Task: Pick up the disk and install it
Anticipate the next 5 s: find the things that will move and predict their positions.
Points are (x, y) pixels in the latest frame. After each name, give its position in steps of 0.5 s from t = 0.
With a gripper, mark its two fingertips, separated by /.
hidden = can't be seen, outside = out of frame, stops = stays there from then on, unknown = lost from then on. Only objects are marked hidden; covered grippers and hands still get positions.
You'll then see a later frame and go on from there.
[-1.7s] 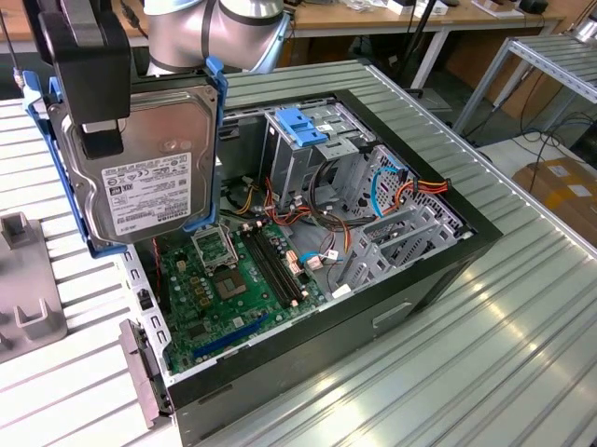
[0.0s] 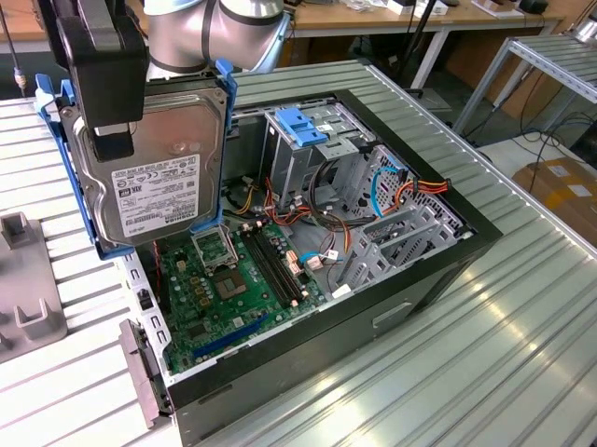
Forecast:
hard disk in blue caddy: (147, 160) (151, 161) (153, 161) (156, 162) (159, 163) (162, 164) (165, 165) (169, 166) (173, 166) (177, 167) (181, 168)
gripper: (107, 130)/(118, 157) (109, 131)/(120, 158) (112, 132)/(123, 159) (114, 132)/(126, 160) (117, 133)/(129, 160) (120, 133)/(132, 161) (123, 134)/(135, 162) (126, 135)/(138, 163) (130, 136)/(142, 163) (135, 136)/(147, 164) (140, 137)/(152, 165)

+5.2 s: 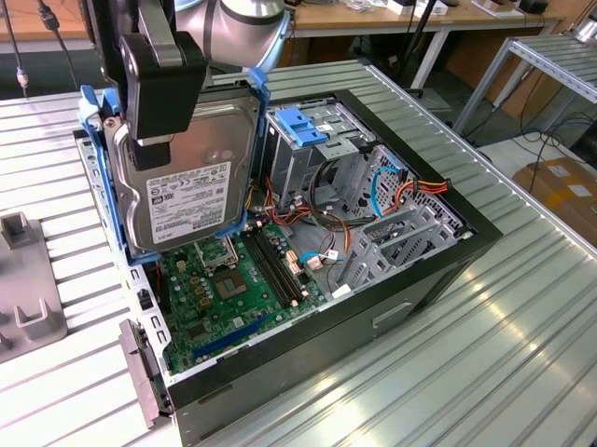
hard disk in blue caddy: (183, 169) (188, 170) (192, 171) (196, 172) (200, 173) (204, 174) (208, 175) (213, 176) (217, 178) (221, 179) (226, 180)
gripper: (142, 138)/(155, 165) (147, 138)/(160, 166) (152, 139)/(165, 166) (156, 140)/(170, 167) (160, 141)/(174, 168) (164, 142)/(178, 169) (168, 143)/(182, 171) (173, 145)/(188, 172) (179, 146)/(194, 173) (183, 147)/(198, 174) (187, 147)/(202, 175)

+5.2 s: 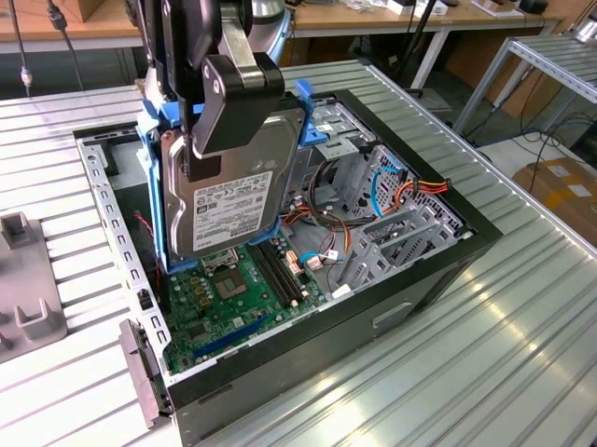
hard disk in blue caddy: (228, 181) (230, 182) (234, 183) (239, 184) (243, 185) (248, 186) (252, 187) (257, 187) (261, 188) (266, 189) (271, 190)
gripper: (189, 148)/(204, 175) (192, 149)/(208, 177) (196, 150)/(212, 178) (200, 151)/(216, 179) (206, 152)/(222, 180) (212, 152)/(228, 180) (218, 152)/(234, 180) (222, 153)/(239, 180) (227, 154)/(244, 181) (232, 155)/(249, 182) (236, 156)/(254, 183)

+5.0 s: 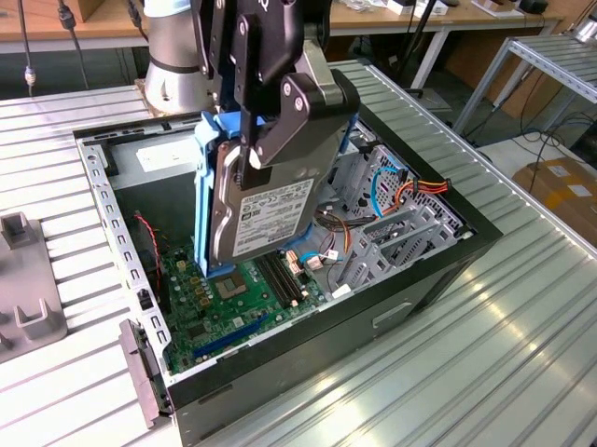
hard disk in blue caddy: (271, 190) (276, 191) (282, 192) (287, 194) (294, 195) (302, 195) (308, 195) (313, 195) stops
gripper: (236, 156)/(254, 183) (240, 157)/(258, 185) (247, 159)/(265, 187) (253, 162)/(271, 190) (265, 164)/(283, 192) (274, 165)/(293, 192) (283, 164)/(302, 191) (286, 164)/(305, 191) stops

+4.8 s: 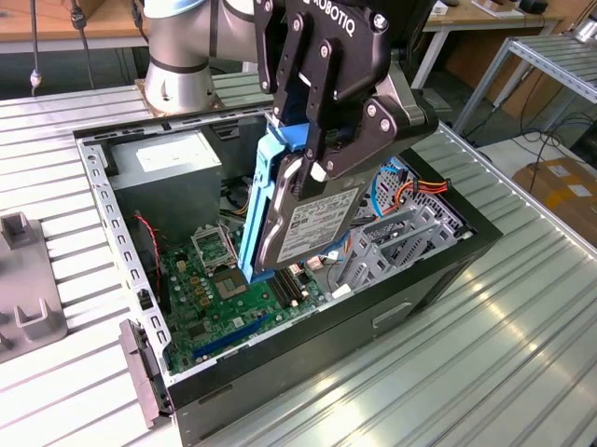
hard disk in blue caddy: (315, 196) (316, 196) (317, 196) (318, 196) (319, 196) (321, 195) (324, 195) (328, 193) (332, 192) (335, 192) (337, 191)
gripper: (288, 166)/(307, 193) (289, 166)/(309, 193) (291, 165)/(311, 192) (291, 166)/(311, 192) (292, 166)/(312, 193) (294, 166)/(313, 192) (298, 165)/(317, 191) (303, 163)/(323, 189) (308, 162)/(327, 188) stops

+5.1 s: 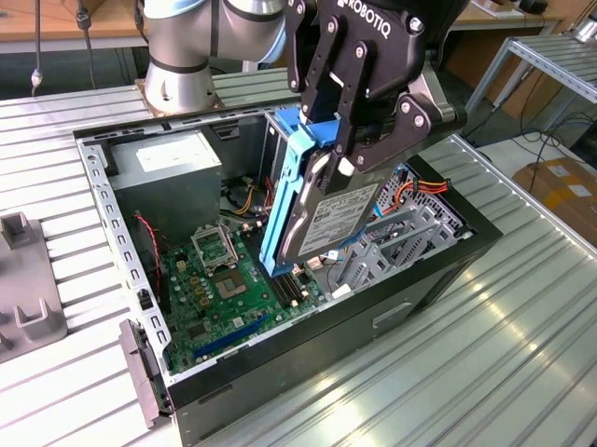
hard disk in blue caddy: (338, 191) (342, 190) (347, 189) (351, 189) (357, 189) (372, 190) (379, 188) (383, 187) (386, 185) (389, 183) (394, 182)
gripper: (313, 161)/(333, 187) (317, 160)/(337, 186) (323, 160)/(343, 185) (327, 160)/(346, 185) (331, 161)/(351, 185) (350, 163)/(369, 186) (356, 161)/(375, 184) (361, 160)/(380, 183) (367, 159)/(386, 181) (371, 156)/(391, 178) (375, 153)/(394, 175)

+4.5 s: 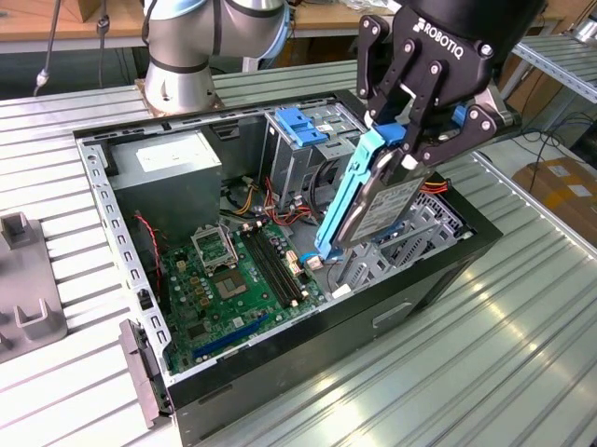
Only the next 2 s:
hard disk in blue caddy: (389, 183) (394, 182) (398, 180) (403, 178) (407, 177)
gripper: (371, 156)/(391, 178) (375, 153)/(394, 175) (380, 153)/(399, 174) (387, 151)/(406, 173) (394, 150)/(413, 171)

